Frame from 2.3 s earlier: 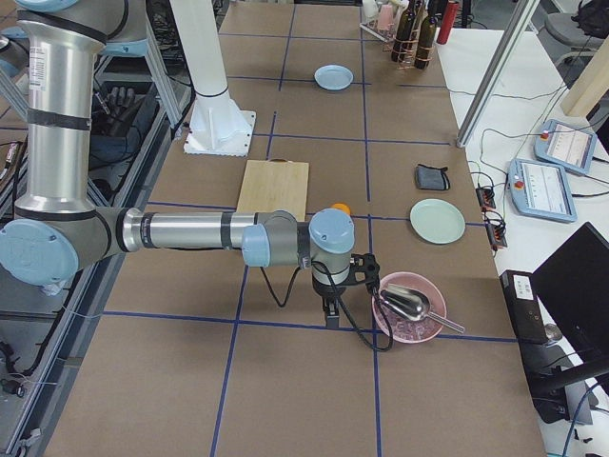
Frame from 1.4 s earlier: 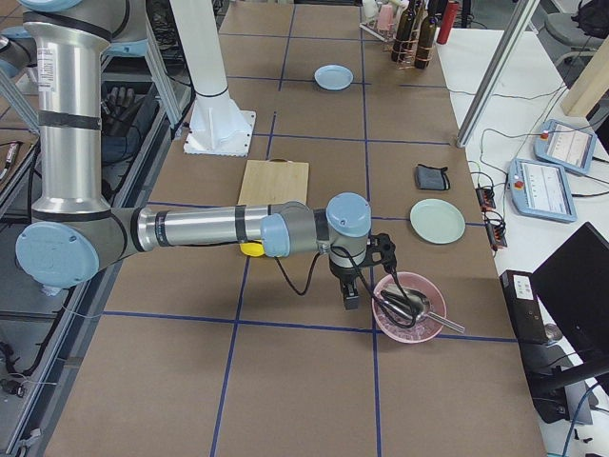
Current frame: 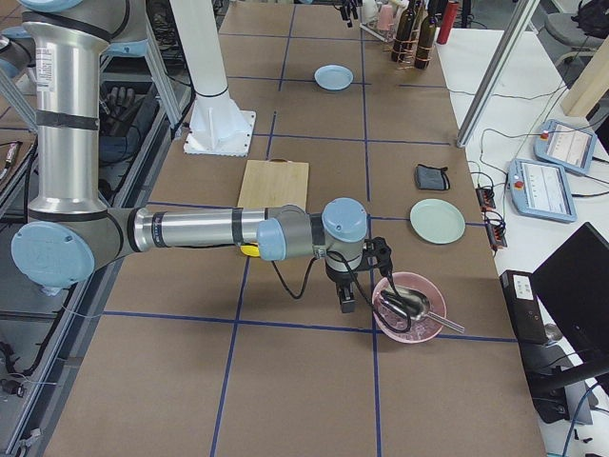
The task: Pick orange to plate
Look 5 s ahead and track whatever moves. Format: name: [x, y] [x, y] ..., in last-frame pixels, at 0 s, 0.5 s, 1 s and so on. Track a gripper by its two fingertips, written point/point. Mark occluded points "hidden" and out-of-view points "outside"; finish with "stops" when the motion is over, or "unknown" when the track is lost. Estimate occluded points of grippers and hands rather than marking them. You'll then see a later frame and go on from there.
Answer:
light blue plate: [333, 77] [333, 77] [333, 77] [333, 77] [333, 77] [339, 79] [348, 82] [348, 97] [344, 119] [341, 136] [341, 136]
robot's left gripper: [353, 30]/[349, 37] [344, 56]/[343, 60] [340, 66]/[340, 69] [339, 70]/[339, 73] [338, 72]/[338, 72] [339, 71]/[339, 72] [347, 71]/[347, 71] [358, 89]/[357, 89] [348, 115]/[348, 115] [344, 124]/[344, 124] [349, 109]/[345, 116]

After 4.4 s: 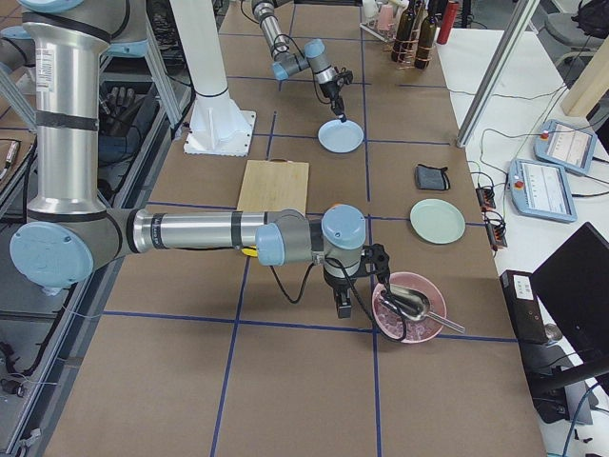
robot's left gripper: [344, 123]/[344, 123] [347, 114]/[344, 120] [358, 75]/[350, 84] [365, 30]/[358, 40] outside/[350, 6] outside stops
robot's right gripper: [336, 279]/[341, 311] [339, 276]/[344, 307] [344, 251]/[354, 281] [346, 236]/[359, 264] [346, 234]/[360, 261] [351, 216]/[362, 241] [348, 196]/[356, 216] [343, 197]/[349, 217] [340, 201]/[346, 221] [338, 204]/[345, 223] [335, 207]/[341, 226]

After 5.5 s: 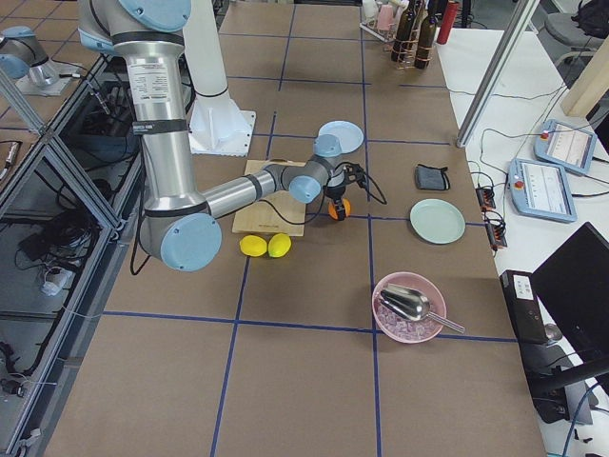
orange fruit: [339, 208] [340, 183] [341, 158] [343, 132] stops
robot's right gripper: [337, 197]/[343, 212] [338, 149]/[341, 163] [341, 126]/[341, 138] [340, 129]/[340, 140] [341, 130]/[340, 141] [347, 124]/[346, 137] [376, 133]/[380, 150] [388, 196]/[401, 217] [357, 278]/[369, 306] [328, 296]/[332, 329] [328, 293]/[331, 326]

